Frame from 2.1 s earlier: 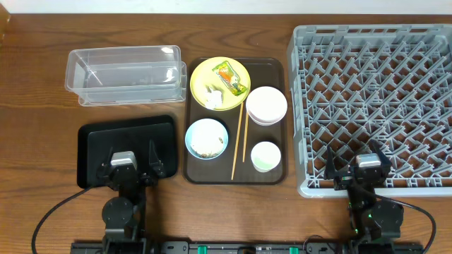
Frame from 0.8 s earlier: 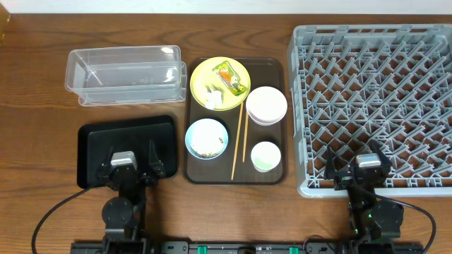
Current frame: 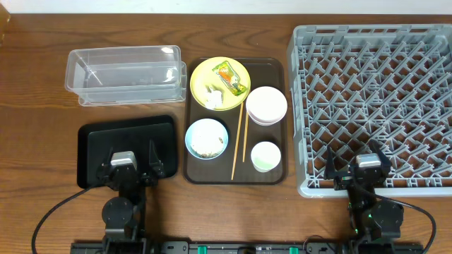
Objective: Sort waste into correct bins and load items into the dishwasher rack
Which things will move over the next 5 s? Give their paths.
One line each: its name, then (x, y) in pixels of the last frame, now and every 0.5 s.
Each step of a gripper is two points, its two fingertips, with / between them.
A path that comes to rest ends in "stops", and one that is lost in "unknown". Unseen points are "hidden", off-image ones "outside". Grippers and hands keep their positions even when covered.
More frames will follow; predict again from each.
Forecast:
robot's left gripper: (114, 148)/(151, 142) (114, 148)/(151, 142) (119, 149)/(154, 141) (122, 136)/(157, 129) (129, 145)/(165, 140) (138, 132)/(172, 125) (155, 82)/(188, 76) (196, 77)/(227, 79) (205, 93)/(224, 95) (212, 85)/(213, 85) (147, 46)/(154, 44)
robot's right gripper: (329, 146)/(370, 141) (329, 146)/(370, 141) (332, 143)/(371, 142) (332, 124)/(371, 123) (328, 120)/(365, 119) stops

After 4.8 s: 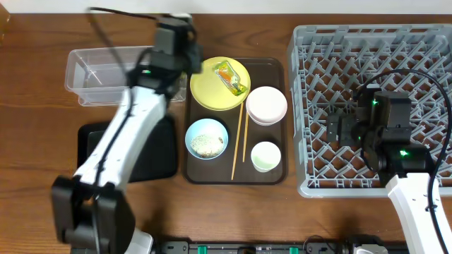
yellow-green snack wrapper: (230, 78) (230, 78) (230, 78) (230, 78) (230, 78) hidden hidden (196, 42) (183, 50) (161, 63) (144, 73)
robot's left gripper: (182, 47)/(183, 47) (136, 51)/(156, 47) (193, 60)/(212, 54) (219, 88)/(235, 80) (224, 92)/(237, 84) (226, 93)/(239, 86) (231, 91)/(232, 90) (211, 73)/(212, 73) (146, 70)/(147, 69) (138, 77)/(149, 65) (137, 115)/(138, 115)

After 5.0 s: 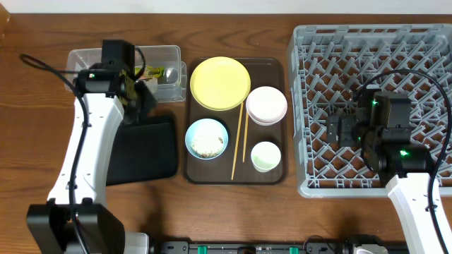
black tray bin: (127, 151) (127, 151) (127, 150) (127, 142) (128, 135) stops
robot's left gripper: (137, 115)/(138, 115) (119, 129)/(119, 129) (125, 122)/(125, 121) (134, 109)/(134, 109) (130, 107)/(135, 102) (187, 107)/(201, 105) (221, 129)/(235, 131) (219, 135)/(232, 138) (221, 140)/(232, 143) (221, 141)/(230, 144) (226, 145)/(233, 148)

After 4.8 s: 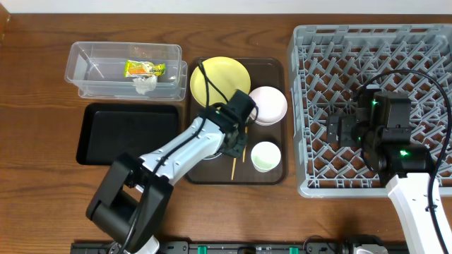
light blue bowl: (206, 139) (206, 139) (206, 139) (205, 137) (192, 129) (162, 122) (155, 115) (147, 114) (143, 116) (141, 118) (145, 115)
leftover rice: hidden hidden hidden hidden hidden (159, 129) (148, 133) stops
robot's left gripper: (226, 144)/(234, 147) (227, 145)/(230, 146) (224, 146)/(227, 148) (223, 147)/(224, 148) (211, 128)/(211, 128) (174, 116)/(175, 116) (154, 105)/(154, 105) (139, 101)/(139, 101) (134, 100)/(134, 100) stops

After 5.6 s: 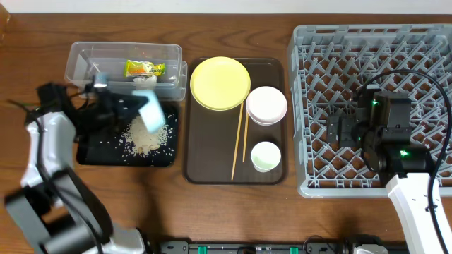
light blue bowl: (150, 111) (183, 115) (201, 128) (202, 131) stops
pale green-white cup: (266, 157) (266, 157) (266, 157) (266, 157) (266, 157) (265, 157) (262, 159) (257, 152) (252, 91) (265, 63) (285, 77)
robot's left gripper: (151, 101)/(151, 100) (210, 116)/(211, 116) (218, 134)/(219, 134) (212, 132)/(226, 136) (227, 122)/(244, 129) (244, 146)/(259, 155) (247, 151)/(254, 155) (248, 155)/(248, 155) (228, 68)/(229, 68) (253, 66)/(254, 66) (271, 82)/(272, 81)
robot's right gripper: (328, 119)/(366, 118) (328, 119)/(366, 118) (328, 119)/(366, 118) (328, 119)/(366, 118) (328, 119)/(366, 118) (328, 119)/(366, 118) (328, 119)/(366, 118) (328, 119)/(366, 118) (322, 89)/(359, 87) (281, 95)/(299, 77) (275, 96)/(287, 70)

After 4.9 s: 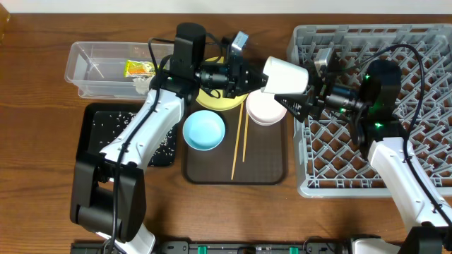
pale green-white cup: (285, 77) (285, 78) (286, 80) (291, 79) (305, 74) (340, 99) (375, 123) (394, 140) (389, 145) (386, 148) (386, 148)
robot's left gripper: (271, 81)/(271, 81) (272, 83)/(272, 83) (272, 85)/(272, 84) (269, 87)/(272, 84) (222, 109)/(231, 107) (200, 96)/(211, 96) (195, 96)/(207, 96) (195, 97)/(206, 97) (195, 97)/(206, 97) (193, 99)/(207, 99) (191, 101)/(205, 101)
robot's right gripper: (275, 95)/(288, 70) (276, 98)/(284, 71) (279, 97)/(284, 75) (281, 97)/(286, 77) (299, 85)/(312, 75) (349, 83)/(370, 83) (388, 123)/(413, 132) (383, 140)/(406, 149) (378, 146)/(400, 155) stops

